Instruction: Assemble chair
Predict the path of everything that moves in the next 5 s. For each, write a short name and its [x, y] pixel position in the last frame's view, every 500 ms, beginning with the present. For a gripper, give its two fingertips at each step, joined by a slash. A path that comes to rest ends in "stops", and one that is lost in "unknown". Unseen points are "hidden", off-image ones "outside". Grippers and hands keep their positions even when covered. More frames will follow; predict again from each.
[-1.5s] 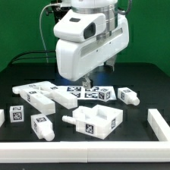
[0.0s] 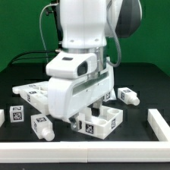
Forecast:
white chair seat: [97, 121] [91, 119] [103, 121] [120, 124] [132, 130] [138, 131] stops
gripper: [79, 127]/[94, 116] [75, 131]/[85, 124] [88, 126]/[89, 126] [96, 130]/[97, 129] [103, 136]/[104, 136] [111, 139]/[113, 139] [104, 140]/[120, 139] [108, 106]/[139, 102] [112, 105]/[143, 101] [122, 99]/[149, 93] [126, 93]/[151, 88]

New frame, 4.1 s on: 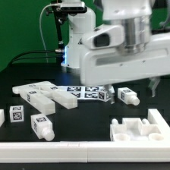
white chair leg: [128, 96] [128, 96] [128, 96] [128, 96] [128, 96] [128, 96] [128, 96] [132, 96] [136, 96] [138, 97] [137, 100]
gripper: [117, 102]/[147, 97] [122, 99]/[149, 93] [124, 92]/[149, 88] [122, 91]/[147, 87] [123, 90]/[147, 86] [121, 94]/[143, 91] [122, 101]/[142, 95] [125, 101]/[138, 97] [137, 100]/[144, 96] [139, 100]/[146, 96] [140, 103]/[142, 97]

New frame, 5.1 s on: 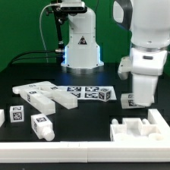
white chair leg: [137, 100] [134, 102] [132, 102] [129, 103] stops
gripper: [143, 104]/[143, 98] [142, 104]/[139, 99] [140, 102]/[133, 99] [140, 101]/[131, 98] [142, 100]/[127, 96] [144, 92]/[134, 84] [140, 93]/[139, 85] [125, 94]/[139, 88] [122, 92]/[144, 89] [119, 91]/[145, 92] [113, 90]/[139, 91]

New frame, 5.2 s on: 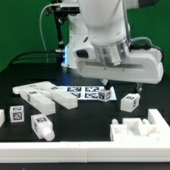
white chair leg: [130, 102] [130, 102] [130, 102] hidden hidden hidden [130, 85] [133, 81] [137, 87] [142, 95] [150, 102]
gripper: [110, 89]/[135, 92] [112, 93]/[136, 95] [112, 90]/[136, 91] [112, 97]/[136, 98] [114, 99]/[138, 101] [121, 100]/[131, 101] [123, 80]/[134, 79] [124, 78]/[136, 76] [129, 73]/[143, 69] [130, 80]/[145, 78] [133, 87]/[148, 85]

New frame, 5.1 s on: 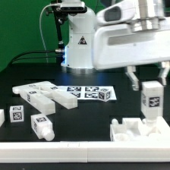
white chair leg: [152, 103] [159, 112] [160, 116] [158, 120] [158, 122] [158, 122] [158, 122] [158, 122] [159, 122] stops
gripper: [141, 89]/[156, 87] [149, 98]/[164, 97] [149, 101]/[164, 99] [147, 107]/[162, 105] [147, 109]/[162, 107] [139, 108]/outside [140, 114]/outside [146, 115]/outside [151, 116]/[167, 118] [154, 115]/[163, 121] [146, 114]/[168, 119]

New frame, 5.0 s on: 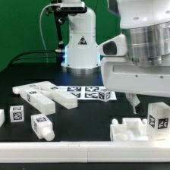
gripper: [146, 114]/[168, 119] [140, 116]/outside [147, 115]/outside [153, 114]/[168, 116] [155, 113]/[165, 118] [145, 109]/outside [142, 112]/outside [146, 115]/outside [152, 114]/[168, 115] [154, 112]/[164, 116] [145, 111]/outside

